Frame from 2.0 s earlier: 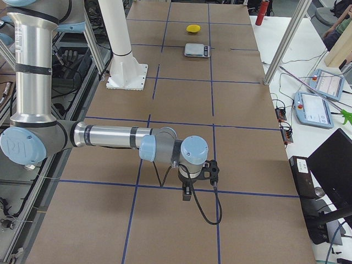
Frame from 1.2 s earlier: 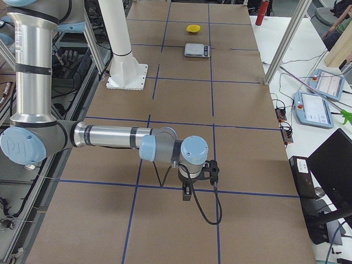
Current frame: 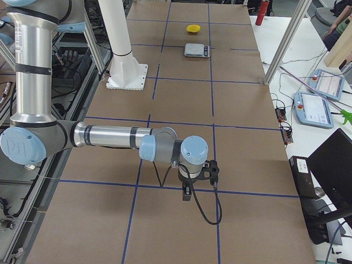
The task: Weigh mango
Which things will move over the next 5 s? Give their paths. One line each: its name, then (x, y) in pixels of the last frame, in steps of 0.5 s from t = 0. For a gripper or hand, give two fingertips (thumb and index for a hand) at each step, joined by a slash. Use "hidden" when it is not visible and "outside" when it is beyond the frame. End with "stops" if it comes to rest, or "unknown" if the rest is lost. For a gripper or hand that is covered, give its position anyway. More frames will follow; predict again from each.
yellow mango: (193, 29) (193, 29) (193, 29) (193, 29) (193, 29) (195, 32) (196, 36) (195, 42) stops
right gripper: outside outside (196, 25)/(196, 21) (195, 29)/(195, 25) (194, 33)/(194, 28) (197, 35)/(197, 31) (198, 38)/(198, 34) (196, 45)/(197, 41) (196, 46)/(197, 42) (199, 41)/(199, 37) (201, 36)/(201, 32)

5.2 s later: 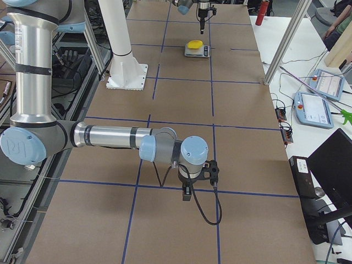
human hand: (326, 34)/(325, 37) (325, 34)/(324, 38) (325, 35)/(323, 39) (322, 34)/(318, 36) (319, 32)/(312, 31) (316, 30)/(305, 26) stops

